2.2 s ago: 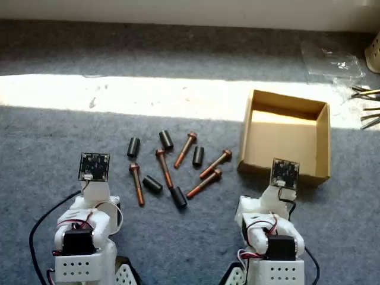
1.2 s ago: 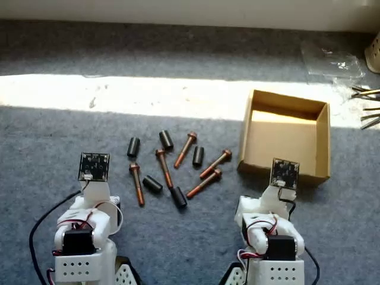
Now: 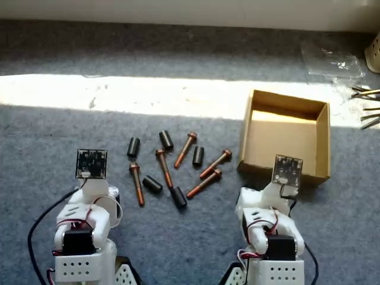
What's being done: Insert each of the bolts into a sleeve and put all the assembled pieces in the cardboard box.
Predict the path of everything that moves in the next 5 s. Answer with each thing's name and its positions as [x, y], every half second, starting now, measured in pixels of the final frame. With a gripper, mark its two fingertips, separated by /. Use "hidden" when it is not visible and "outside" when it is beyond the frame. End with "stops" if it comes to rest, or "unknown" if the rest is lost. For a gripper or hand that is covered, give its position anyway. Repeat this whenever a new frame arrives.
black sleeve: [198, 156] [198, 156] [198, 156] [198, 156] [198, 156] [198, 156] [198, 156] [198, 156] [198, 156] [201, 155] [199, 145]
left gripper: [101, 198]/[105, 198] [95, 186]/[99, 186] [88, 174]/[93, 174] [87, 165]/[92, 166] [106, 170]/[111, 171] stops
right gripper: [258, 197]/[262, 197] [257, 184]/[264, 183] [257, 171]/[267, 170] [252, 159]/[264, 157] [227, 155]/[243, 151] [200, 152]/[218, 150] [191, 154]/[210, 152] [190, 156]/[208, 155] [190, 158]/[206, 156] [195, 156]/[207, 155] [192, 145]/[204, 143]

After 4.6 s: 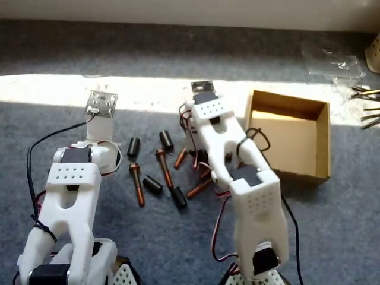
black sleeve: [202, 155] [198, 142] hidden hidden [215, 138] [224, 151] [226, 154] [226, 154] [216, 154] [204, 154] [203, 155]
copper bolt: [137, 183] [137, 183] [137, 183] [137, 183] [137, 183] [137, 183] [137, 183] [138, 183] [135, 178] [131, 171] [127, 152]
left gripper: [104, 169]/[109, 170] [104, 169]/[109, 170] [109, 168]/[117, 169] [113, 167]/[124, 168] [120, 168]/[136, 169] [125, 173]/[144, 173] [127, 174]/[144, 173] [133, 172]/[142, 172] [133, 166]/[140, 167] [131, 158]/[138, 160] [126, 137]/[134, 139]
right gripper: [196, 156]/[208, 154] [191, 142]/[204, 140] [199, 139]/[211, 135] [206, 136]/[219, 131] [211, 139]/[224, 133] [218, 154]/[231, 148] [219, 156]/[233, 151] [219, 156]/[233, 151] [209, 156]/[223, 151] [196, 157]/[210, 150] [194, 155]/[209, 147]

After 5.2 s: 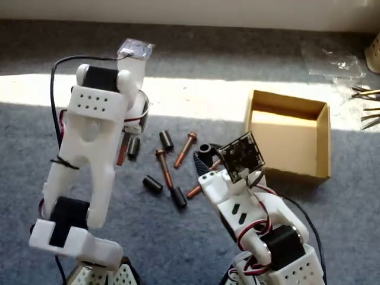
black sleeve: [205, 154] [198, 151] [179, 161] [176, 167] [174, 166] [173, 162] [173, 162] [173, 162] [173, 162] [173, 162] hidden
copper bolt: [125, 142] [121, 144] [126, 128] [121, 113] [138, 114] [134, 109] [145, 110] [159, 115] [158, 128] [164, 136] [169, 140]
left gripper: [125, 127]/[132, 129] [120, 126]/[128, 128] [123, 116]/[131, 118] [115, 110]/[125, 111] [133, 110]/[143, 112] [129, 105]/[140, 107] [139, 106]/[150, 109] [153, 111]/[166, 114] [152, 123]/[165, 128] [158, 132]/[170, 137] [163, 136]/[175, 140]
right gripper: [195, 153]/[211, 145] [188, 150]/[204, 142] [168, 159]/[183, 151] [166, 166]/[180, 157] [164, 164]/[178, 156] [163, 162]/[178, 153] stops

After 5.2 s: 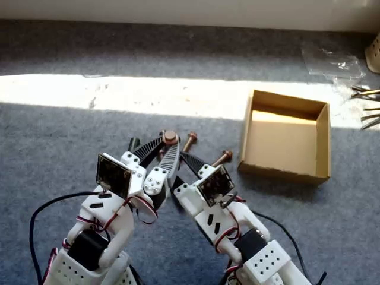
black sleeve: hidden hidden hidden hidden [176, 160] [200, 150] [240, 136] [271, 125] hidden hidden hidden
copper bolt: [170, 141] [170, 143] [171, 145] [172, 150] [175, 156] [200, 145] [240, 132] [272, 121] hidden [262, 138] [262, 140]
left gripper: [164, 137]/[177, 141] [164, 138]/[177, 143] [165, 141]/[178, 145] [166, 143]/[181, 148] [157, 137]/[184, 145] [132, 125]/[156, 128] [131, 128]/[144, 129] [128, 129]/[131, 129] [115, 129]/[119, 129] stops
right gripper: [164, 162]/[179, 152] [164, 162]/[179, 152] [164, 161]/[179, 152] [164, 161]/[179, 152] [167, 159]/[183, 151] [191, 146]/[208, 141] [231, 132]/[247, 130] [263, 123]/[278, 123] [262, 131]/[275, 131] [257, 132]/[269, 131] [255, 133]/[272, 132]

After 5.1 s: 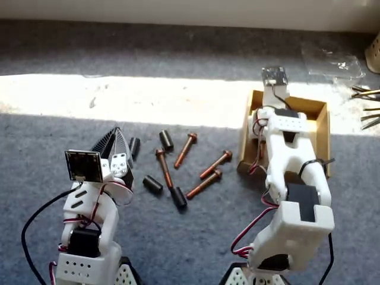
copper bolt: [262, 140] [259, 140] [256, 141] stops
black sleeve: [179, 197] [179, 197] [179, 197] [179, 197] hidden hidden hidden hidden hidden hidden [196, 158]
left gripper: [116, 128]/[119, 128] [105, 128]/[109, 128] [95, 128]/[98, 128] [84, 128]/[88, 128] [84, 128]/[88, 128] [84, 128]/[88, 128] [84, 128]/[88, 128] [84, 128]/[88, 128] [84, 128]/[88, 128] [83, 128]/[86, 128] [87, 130]/[91, 130]
right gripper: [255, 134]/[273, 132] [228, 152]/[243, 149] [202, 170]/[213, 166] [175, 189]/[183, 182] [177, 196]/[188, 187] [176, 200]/[190, 190] [173, 201]/[188, 191] [172, 200]/[186, 192] [175, 188]/[186, 181] [180, 169]/[193, 161] [188, 161]/[202, 153]

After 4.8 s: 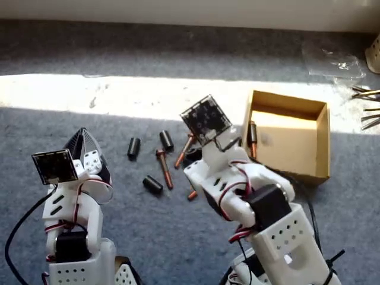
black sleeve: [193, 157] [202, 161] [210, 164] [219, 168] stops
left gripper: [81, 128]/[84, 128] [96, 132]/[100, 132] [111, 135]/[116, 135] [126, 139]/[132, 139] [132, 153]/[145, 150] [142, 154]/[158, 150] [143, 157]/[159, 153] [148, 161]/[165, 157] [151, 163]/[168, 159] [153, 161]/[167, 158] [156, 160]/[164, 159]
right gripper: [185, 160]/[198, 151] [193, 162]/[207, 154] [201, 164]/[217, 157] [210, 166]/[226, 160] stops

